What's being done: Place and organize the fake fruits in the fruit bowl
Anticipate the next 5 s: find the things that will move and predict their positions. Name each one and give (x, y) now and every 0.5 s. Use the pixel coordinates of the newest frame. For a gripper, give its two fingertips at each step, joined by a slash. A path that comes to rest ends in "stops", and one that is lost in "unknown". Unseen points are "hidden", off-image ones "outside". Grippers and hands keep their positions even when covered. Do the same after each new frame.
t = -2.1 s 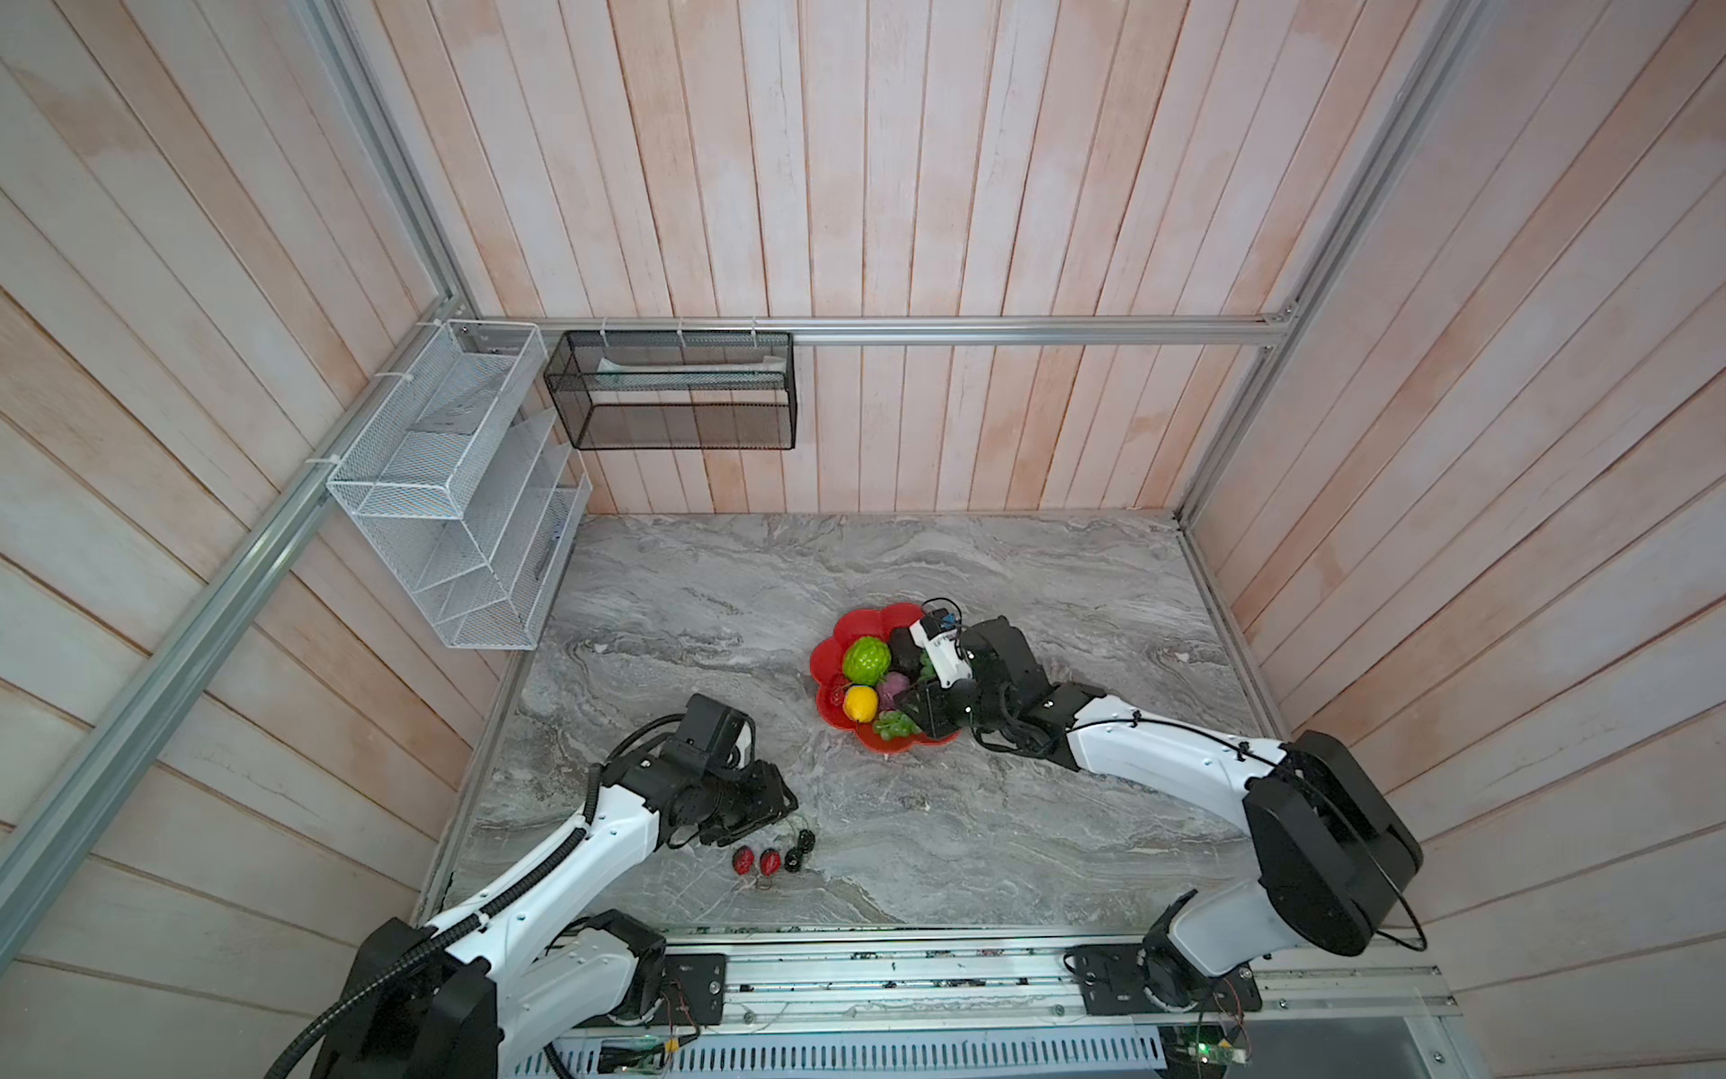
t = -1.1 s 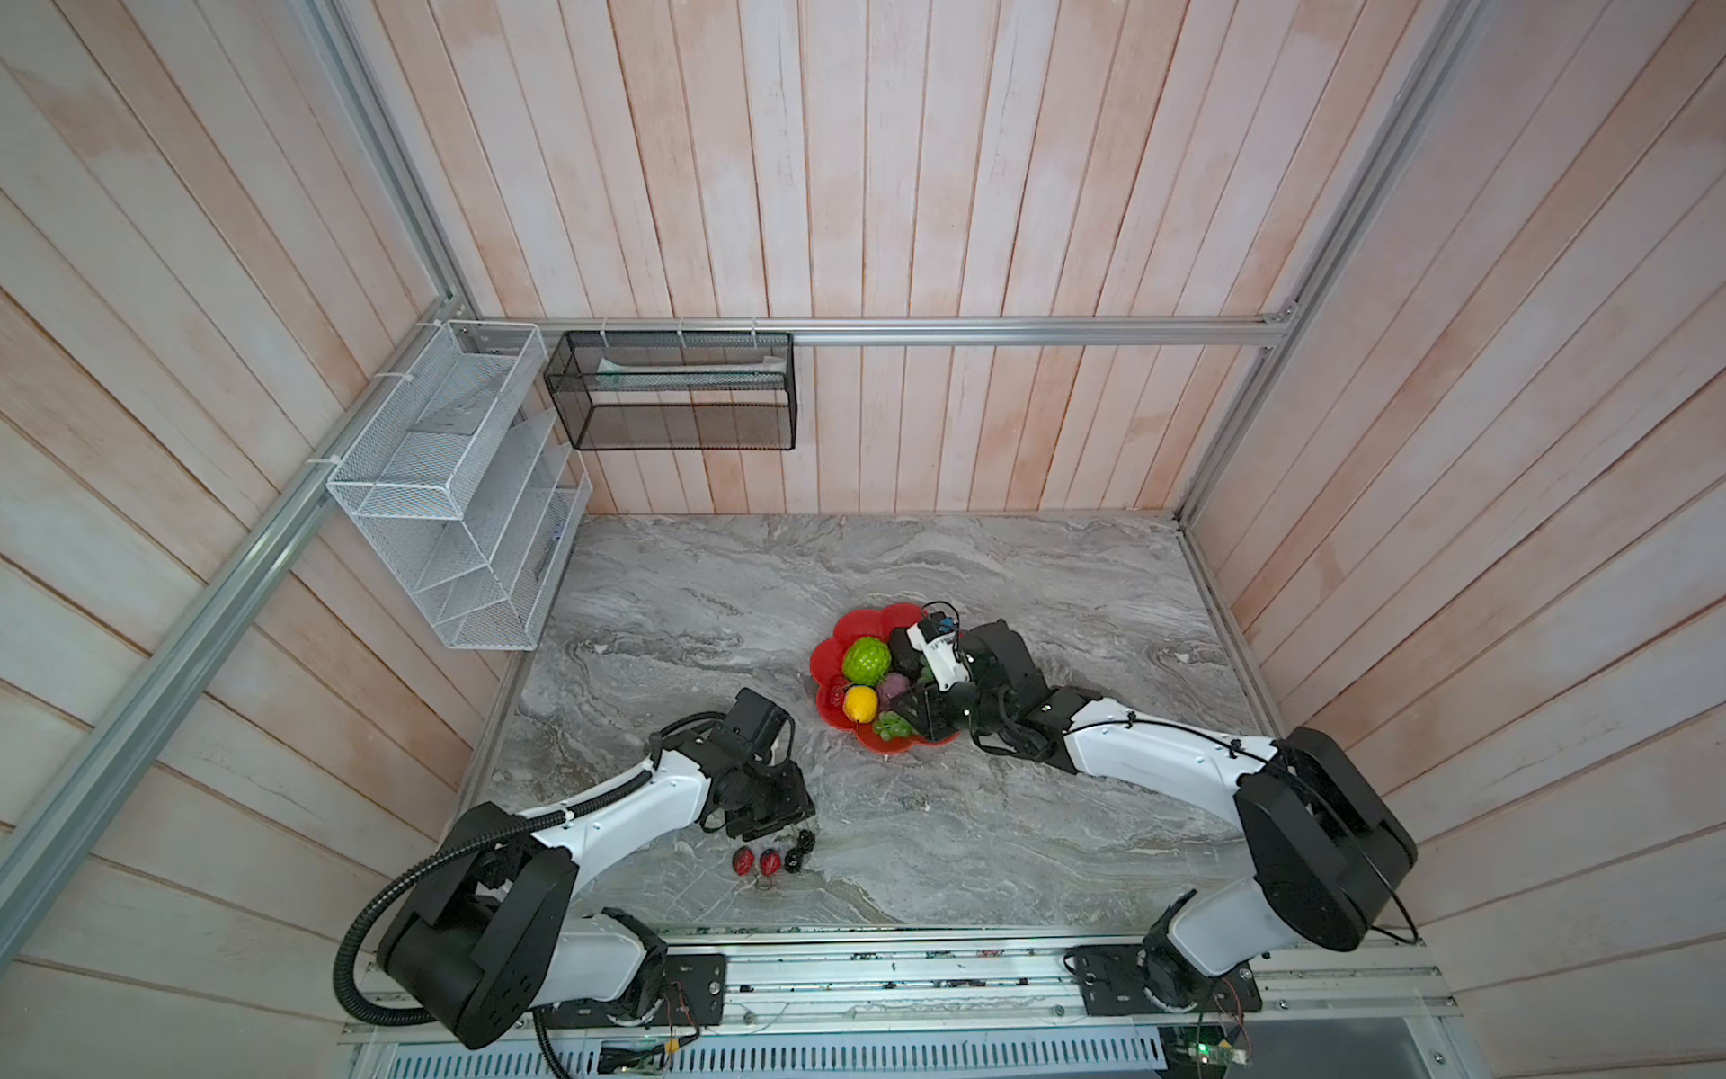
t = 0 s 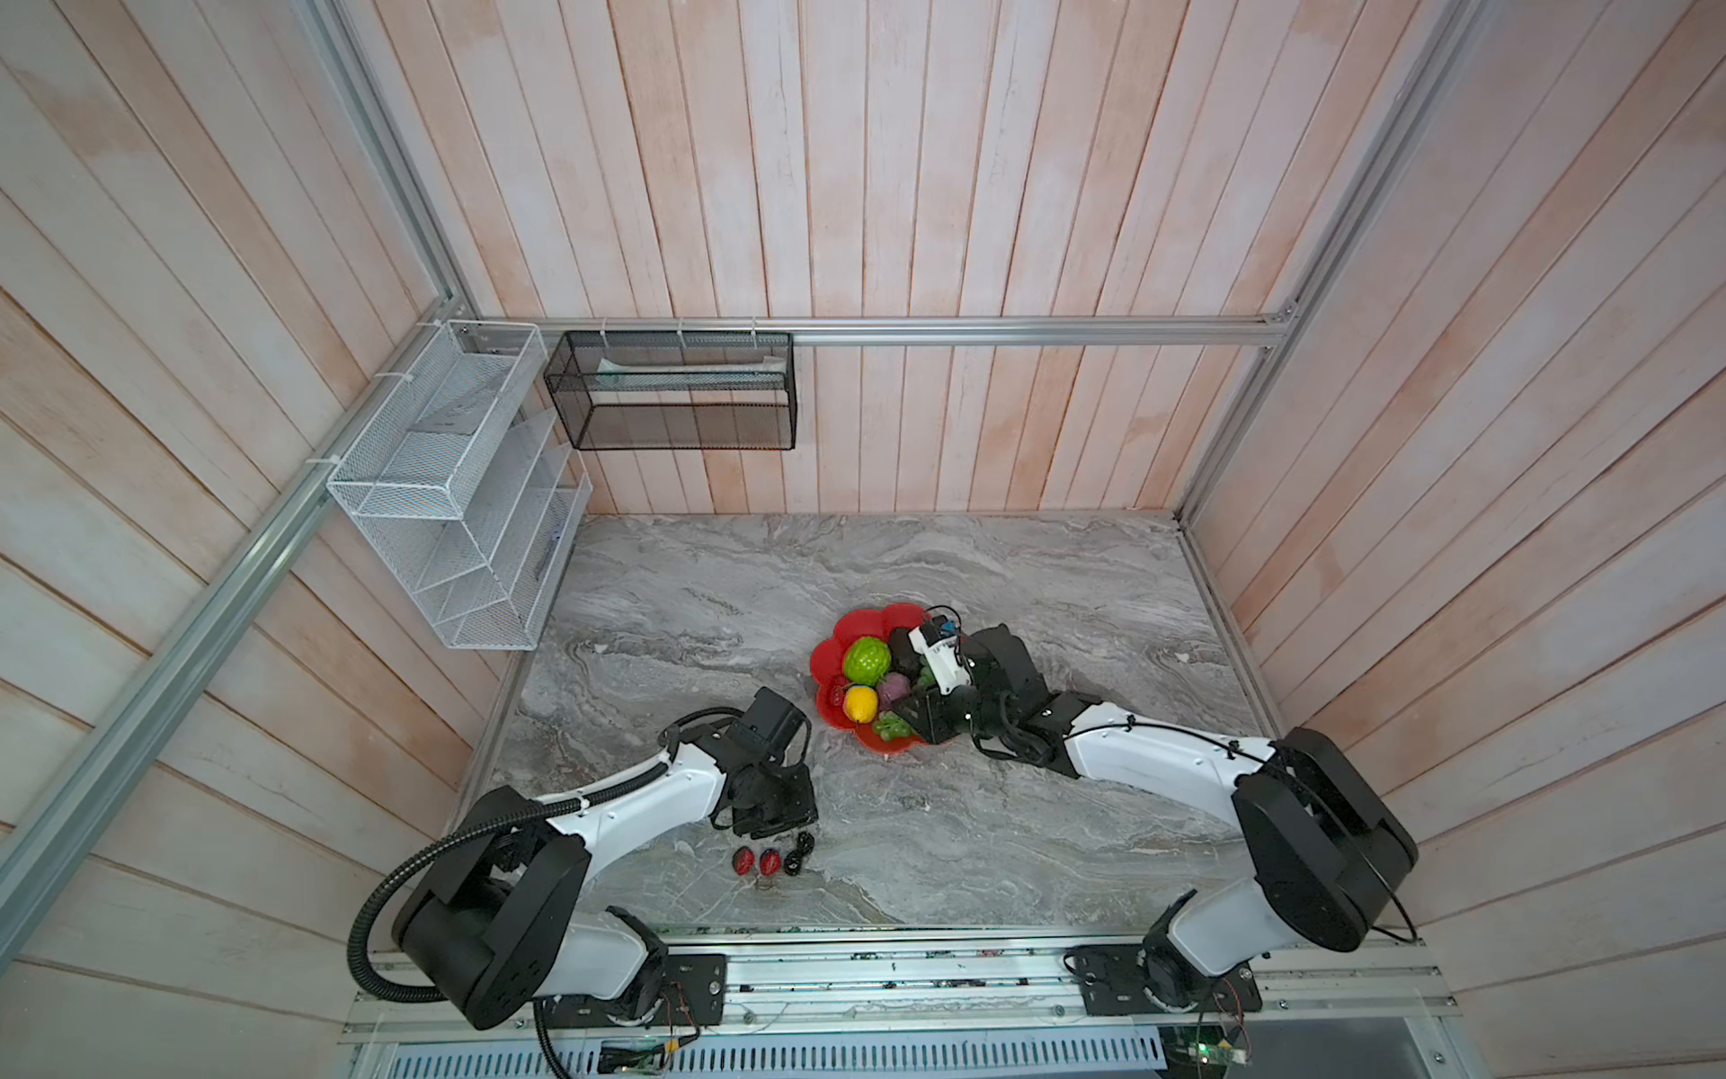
black cherry pair: (798, 852) (802, 852) (808, 844) (806, 786) (847, 699) (874, 709) stops
robot's left gripper: (790, 824)/(816, 817) (814, 815)/(820, 813) (822, 803)/(822, 803) (815, 736)/(815, 736) (856, 656)/(856, 656) (889, 670)/(889, 670) (883, 677)/(884, 677) (885, 677)/(890, 678) (870, 666)/(899, 672) (777, 709)/(814, 704) (762, 812)/(801, 803)
robot's right gripper: (892, 706)/(903, 701) (892, 706)/(903, 702) (892, 706)/(903, 701) (895, 697)/(905, 692) (908, 694)/(919, 689) (926, 704)/(937, 700) (930, 705)/(941, 701) (930, 705)/(942, 701) (930, 705)/(942, 701) (926, 702)/(937, 698) (909, 697)/(921, 693)

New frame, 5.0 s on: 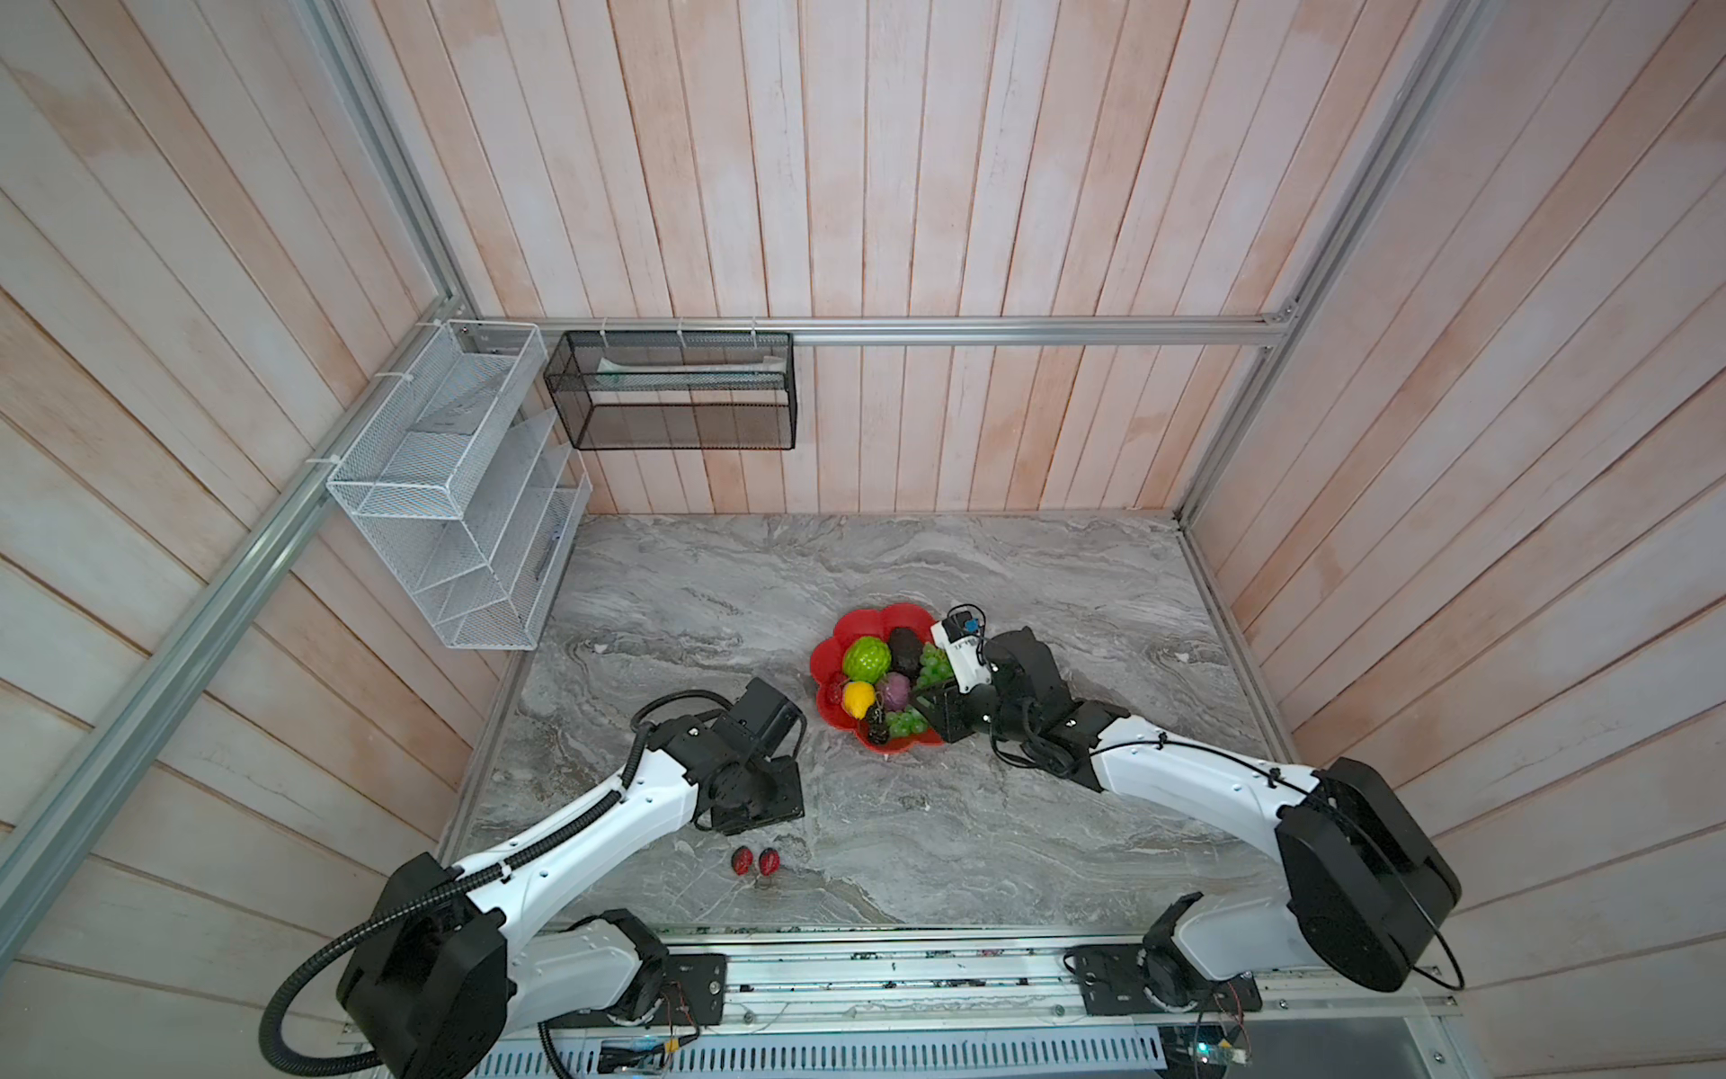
robot's left gripper: (761, 816)/(800, 806) (764, 880)/(795, 869) (752, 907)/(778, 893) (769, 890)/(780, 883) (775, 882)/(776, 881) (822, 745)/(823, 745) (816, 687)/(816, 687) (814, 678)/(815, 678) (823, 665)/(824, 665) (819, 665)/(828, 668) (808, 653)/(833, 662)

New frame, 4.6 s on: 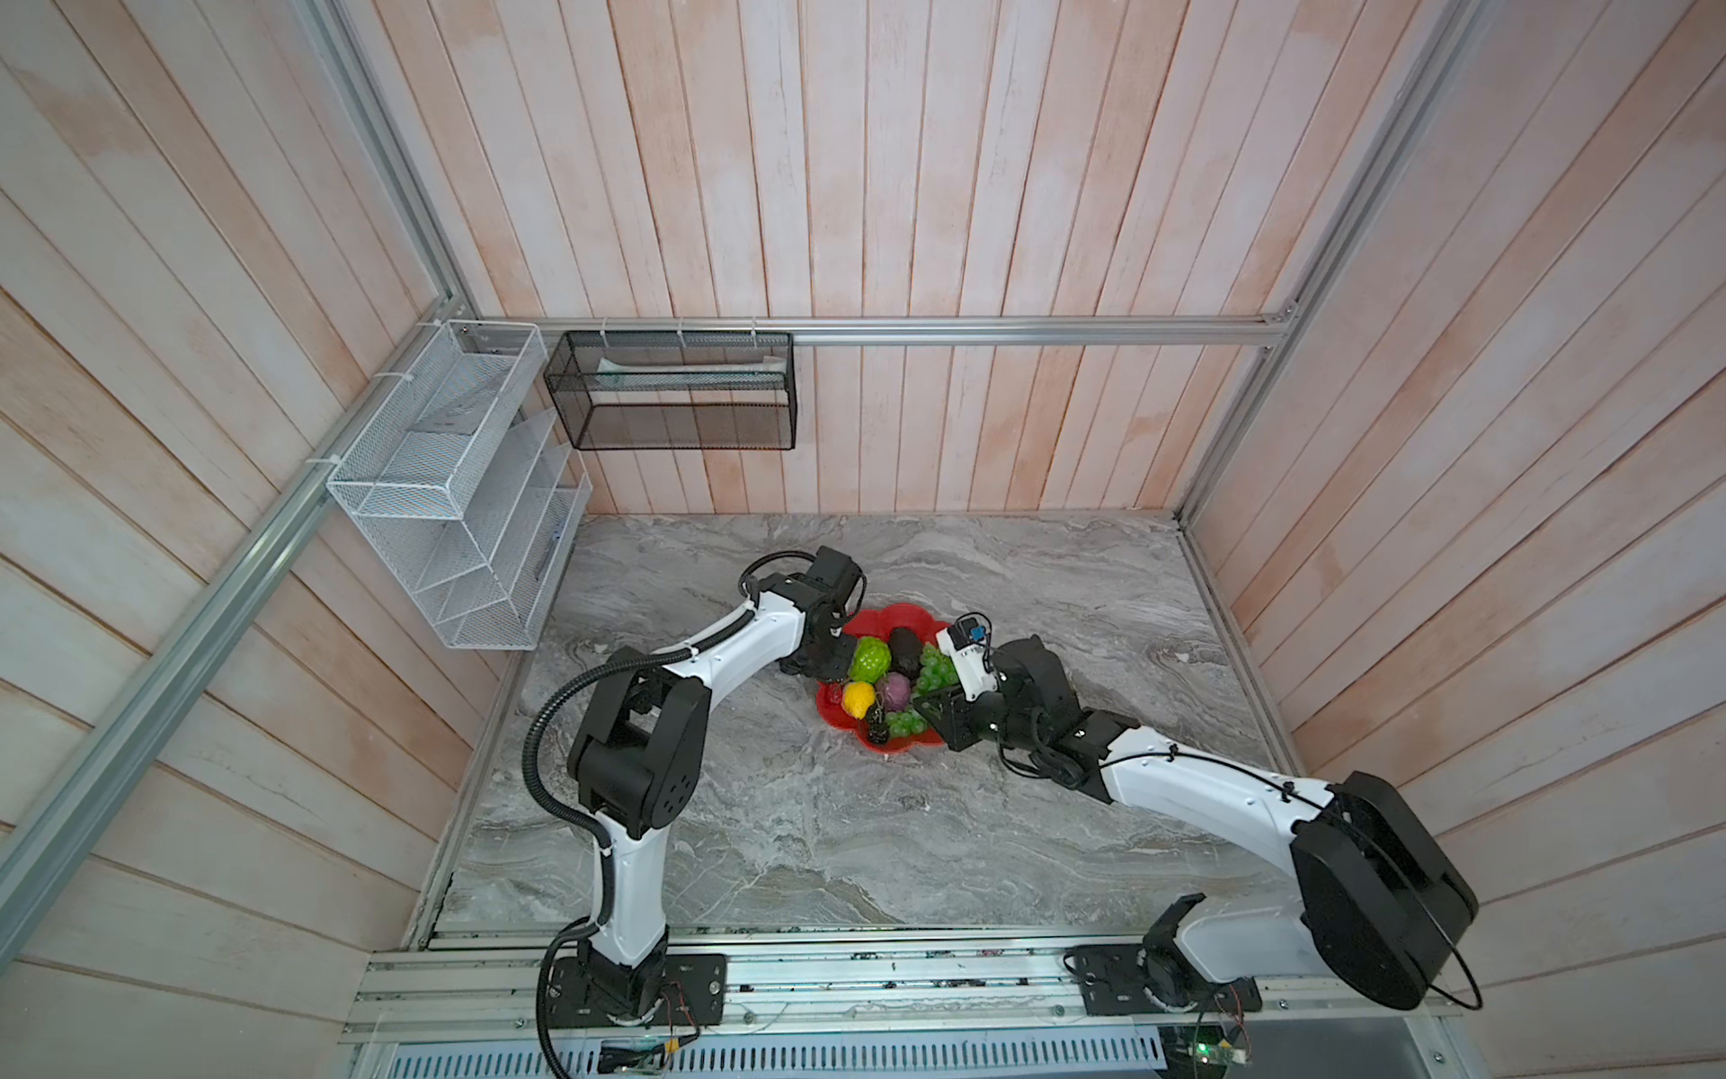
robot's left gripper: (818, 665)/(830, 669) (808, 649)/(834, 657) (808, 626)/(828, 629) (823, 627)/(840, 627) (830, 633)/(847, 632) (840, 638)/(855, 637) (833, 629)/(852, 627) (814, 615)/(831, 612) (820, 624)/(829, 622) (827, 641)/(834, 640) (824, 643)/(835, 641)

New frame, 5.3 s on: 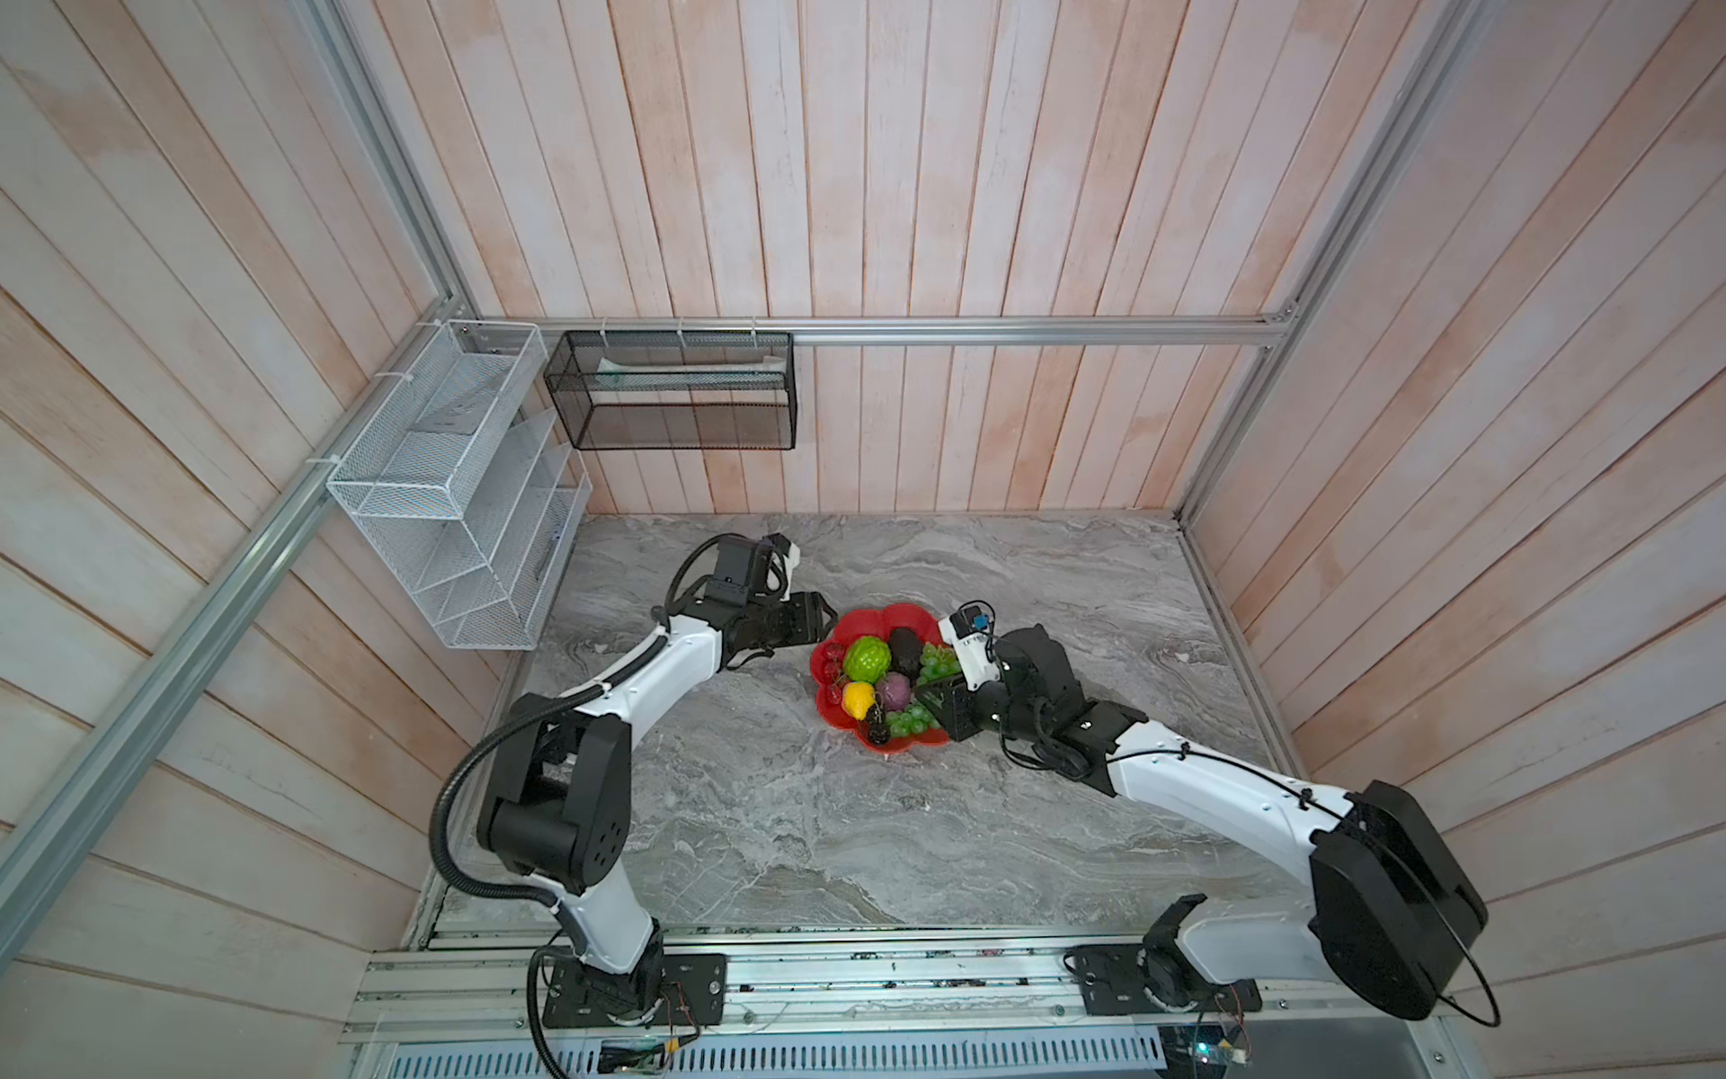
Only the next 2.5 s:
robot's left gripper: (805, 624)/(836, 619) (739, 644)/(792, 637) (668, 662)/(735, 659) (631, 662)/(697, 654) stops
robot's right gripper: (915, 692)/(927, 687) (986, 635)/(1035, 622) (1111, 632)/(1185, 635) (1108, 662)/(1174, 669) (1094, 652)/(1157, 653) (1092, 654)/(1156, 655)

